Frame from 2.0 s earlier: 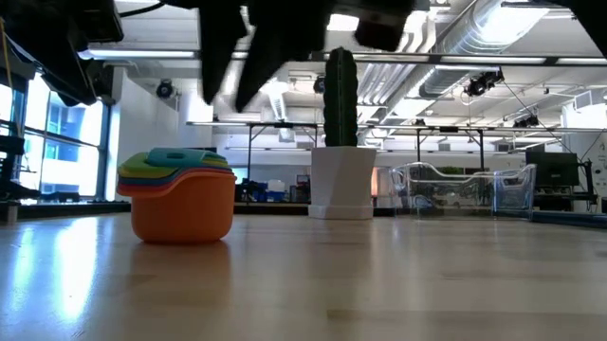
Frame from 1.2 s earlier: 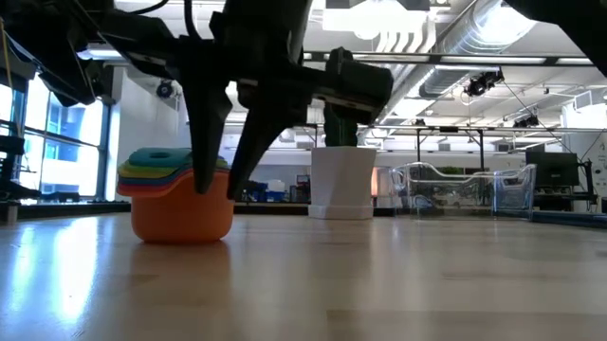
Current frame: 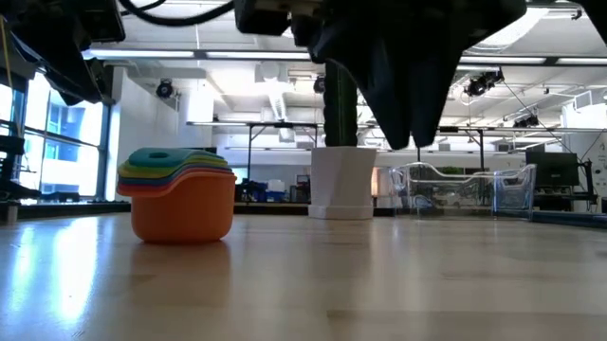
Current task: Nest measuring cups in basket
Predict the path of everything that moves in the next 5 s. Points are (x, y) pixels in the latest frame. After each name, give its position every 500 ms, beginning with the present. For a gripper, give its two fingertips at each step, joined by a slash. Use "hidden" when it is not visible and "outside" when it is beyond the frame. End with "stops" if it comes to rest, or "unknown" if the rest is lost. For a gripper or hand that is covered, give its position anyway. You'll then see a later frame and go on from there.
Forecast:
small purple measuring cup: hidden hidden hidden hidden hidden hidden hidden hidden (598, 193) (582, 174) (578, 167)
robot's left gripper: (98, 100)/(91, 89) (100, 99)/(93, 87) (118, 85)/(111, 72) (124, 89)/(119, 77) (128, 90)/(124, 80) (128, 91)/(124, 80) (124, 98)/(123, 87) (121, 125)/(119, 115) (99, 156)/(94, 147) (116, 188)/(110, 181) (131, 219)/(125, 213)
robot's right gripper: (409, 148)/(428, 146) (359, 82)/(374, 85) (506, 72)/(518, 71) (601, 111)/outside outside outside outside outside (590, 196)/(590, 196) (553, 168)/(553, 168) (542, 160)/(542, 160)

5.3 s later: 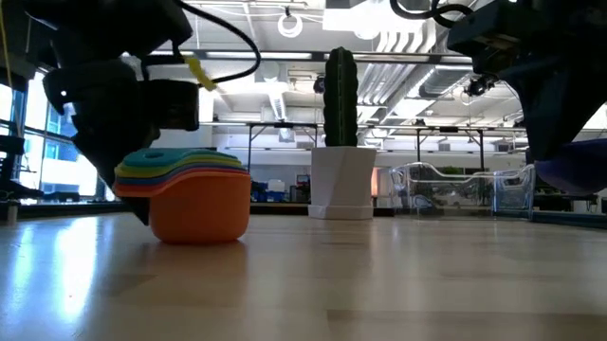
stack of colourful measuring cups: (191, 195) (256, 195) (319, 198) (325, 198) (331, 198) stops
small purple measuring cup: (578, 166) (578, 166) (578, 166) (515, 121) (453, 75) (408, 83) (369, 105) (336, 124) (329, 135) (322, 157) (322, 157)
robot's left gripper: (150, 223)/(146, 217) (216, 209)/(213, 203) (263, 199)/(263, 189) (244, 190)/(242, 182) (220, 134)/(214, 128) (198, 115)/(193, 110) (188, 127)/(182, 124) (187, 127)/(182, 124) (187, 127)/(182, 124) (174, 117)/(166, 113) (156, 93)/(149, 83)
robot's right gripper: (540, 159)/(540, 159) (541, 160)/(541, 160) (542, 160)/(542, 160) (524, 155)/(524, 155) (431, 82)/(431, 82) (342, 63)/(342, 63) (316, 100)/(316, 100) (314, 128)/(314, 128) (305, 128)/(316, 131) (283, 101)/(303, 108) (245, 24)/(260, 34)

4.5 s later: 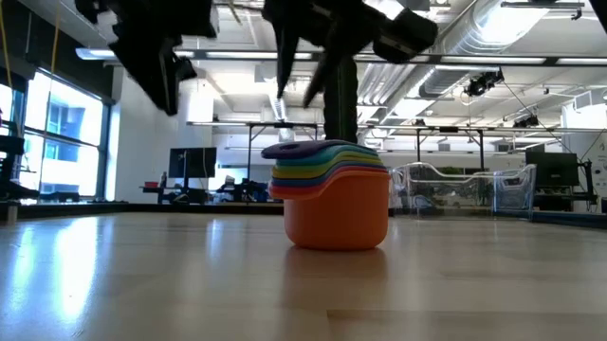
robot's left gripper: (174, 117)/(166, 113) (156, 93)/(149, 83) (144, 66)/(137, 54) (136, 78)/(130, 69) (148, 86)/(142, 77) (137, 70)/(126, 59) stops
robot's right gripper: (283, 101)/(303, 108) (245, 24)/(260, 34) (240, 16)/(255, 26) (239, 14)/(255, 25) (239, 13)/(255, 24) (238, 8)/(254, 19) outside/(238, 6) outside outside (247, 50)/(263, 59) (229, 126)/(247, 133)

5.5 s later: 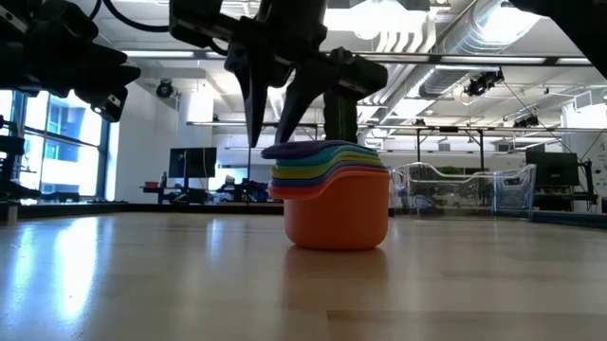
stack of colourful measuring cups: (332, 198) (332, 198) (361, 199) (378, 198) (378, 198) (378, 198) (378, 198) (378, 198) (378, 198) stops
small purple measuring cup: (322, 157) (322, 157) (374, 156) (423, 157) (423, 157) (423, 157) (408, 157) (383, 158) (362, 158) (358, 158) (355, 158)
robot's right gripper: (256, 148)/(275, 152) (278, 150)/(298, 153) (313, 149)/(332, 152) (346, 144)/(365, 145) (356, 90)/(376, 93) (462, 75)/(491, 76) (527, 137)/(559, 134) (456, 187)/(486, 187) (397, 190)/(423, 191) (369, 114)/(398, 120) (266, 111)/(286, 117)

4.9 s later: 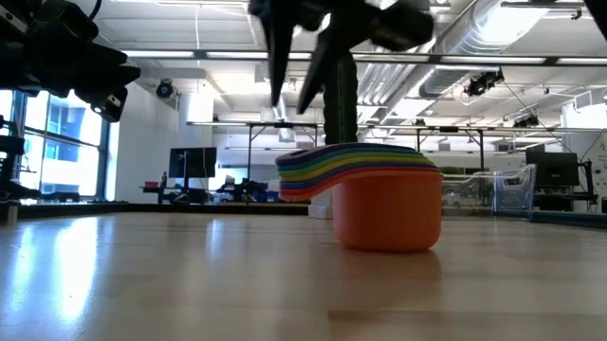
stack of colourful measuring cups: (374, 196) (374, 196) (378, 197) (408, 199) (425, 196) stops
small purple measuring cup: (355, 158) (355, 158) (361, 158) (420, 157) (442, 157) (452, 157) stops
robot's right gripper: (280, 105)/(301, 111) (271, 152)/(292, 157) (306, 168)/(325, 170) (360, 164)/(379, 164) (369, 146)/(388, 147) (365, 61)/(393, 67) (444, 34)/(541, 47) (419, 74)/(564, 82) (398, 153)/(520, 147) (390, 213)/(515, 207) (407, 211)/(500, 207)

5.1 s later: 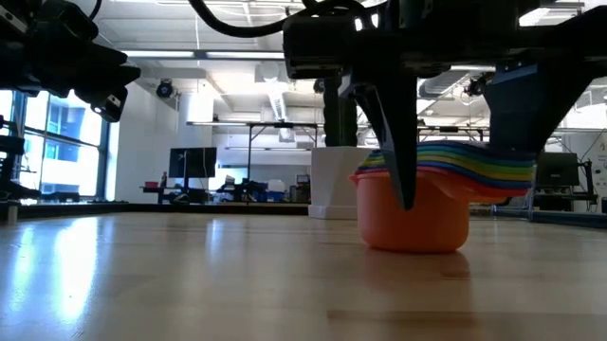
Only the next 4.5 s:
stack of colourful measuring cups: (429, 195) (422, 197) (414, 197) (387, 198) (363, 189) (361, 151) (379, 131) (420, 128) (469, 121) (451, 129)
small purple measuring cup: (448, 157) (439, 161) (431, 163) (399, 167) (372, 162) (371, 124) (390, 106) (432, 106) (479, 103) (459, 114)
robot's right gripper: (410, 207)/(494, 204) (423, 203)/(473, 201) (418, 205)/(459, 203) (388, 205)/(426, 203) (363, 198)/(394, 196) (371, 150)/(396, 147) (387, 122)/(408, 119) (440, 131)/(459, 131) (488, 122)/(503, 124) (467, 131)/(480, 132)

